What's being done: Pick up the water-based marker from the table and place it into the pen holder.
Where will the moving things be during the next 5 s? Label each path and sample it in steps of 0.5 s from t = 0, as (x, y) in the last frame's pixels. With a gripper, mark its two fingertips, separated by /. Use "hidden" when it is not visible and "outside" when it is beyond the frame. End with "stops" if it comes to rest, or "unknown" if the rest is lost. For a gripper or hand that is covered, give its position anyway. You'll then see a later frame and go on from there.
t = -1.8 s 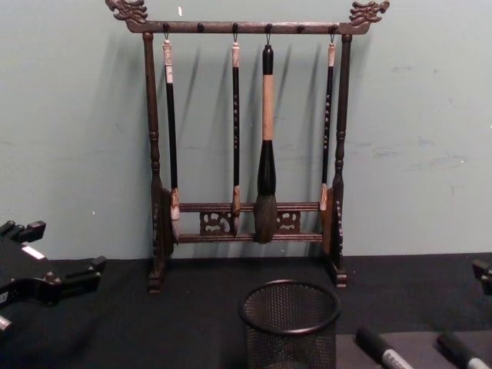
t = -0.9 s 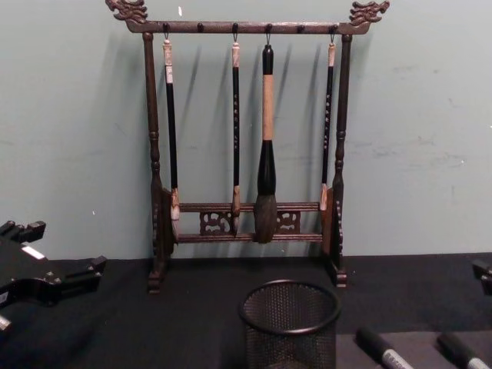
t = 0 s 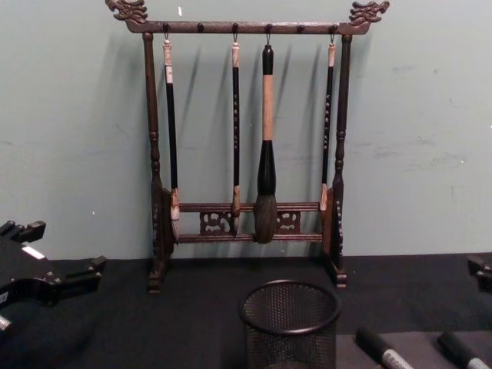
robot's right gripper: (476, 264)/outside (470, 288)/outside (469, 309)/outside (457, 336)/outside (447, 354)/outside (446, 362)/outside (446, 367)/outside outside outside (450, 366)/outside (465, 359)/(483, 351)

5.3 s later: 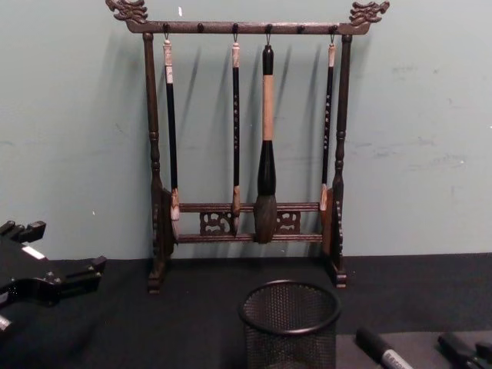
black-capped grey marker: (480, 367) (480, 367) (482, 346) (474, 299) (443, 264) (402, 244) (359, 236) (318, 235) (292, 244) (277, 258) (266, 288)
robot's right gripper: (468, 359)/(481, 352) (468, 358)/(481, 352) (467, 326)/(480, 320) (451, 274)/(464, 268) (418, 233)/(431, 227) (371, 216)/(383, 210) (332, 206)/(344, 199) (289, 211)/(300, 203) (250, 217)/(261, 209) (245, 222)/(257, 214) (236, 227)/(263, 208)

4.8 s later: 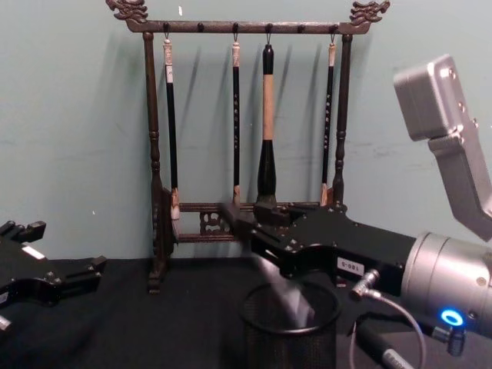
black-capped grey marker: (268, 266) (264, 320) stops
robot's right gripper: (243, 223)/(258, 212) (225, 235)/(273, 201) (248, 230)/(300, 195) (343, 235)/(396, 203) (362, 290)/(415, 258) (358, 329)/(411, 298) (354, 343)/(407, 315) (350, 356)/(403, 329) (350, 358)/(403, 333) stops

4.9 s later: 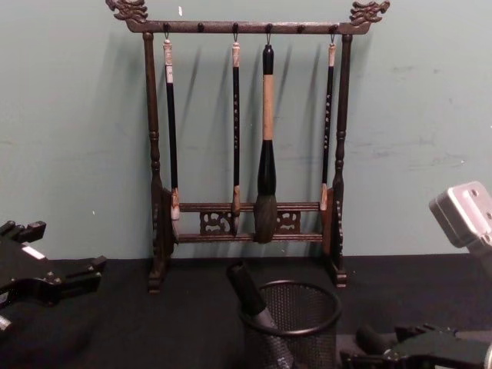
black-capped grey marker: (397, 364) (397, 364) (395, 364) (393, 364) (369, 321) (339, 267) (309, 214) (284, 228) (274, 244) (274, 246) (276, 279)
robot's right gripper: (347, 358)/(400, 332) (351, 356)/(396, 334) (365, 349)/(383, 341) (368, 348)/(382, 342) (371, 292)/(384, 287) (336, 202)/(349, 197) (273, 183)/(287, 178) (248, 197)/(261, 192) (237, 214)/(250, 208) (238, 216)/(251, 210) (234, 217)/(253, 209)

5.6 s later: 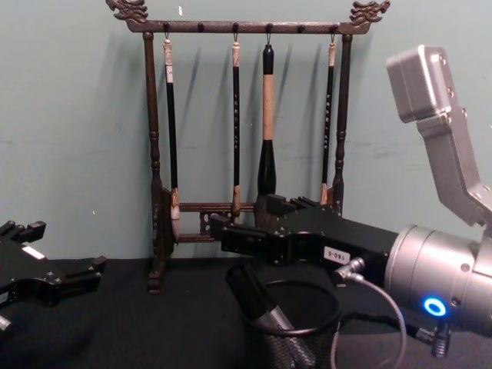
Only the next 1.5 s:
robot's right gripper: (215, 225)/(270, 203) (271, 208)/(326, 184) (367, 266)/(422, 246) (367, 267)/(422, 247)

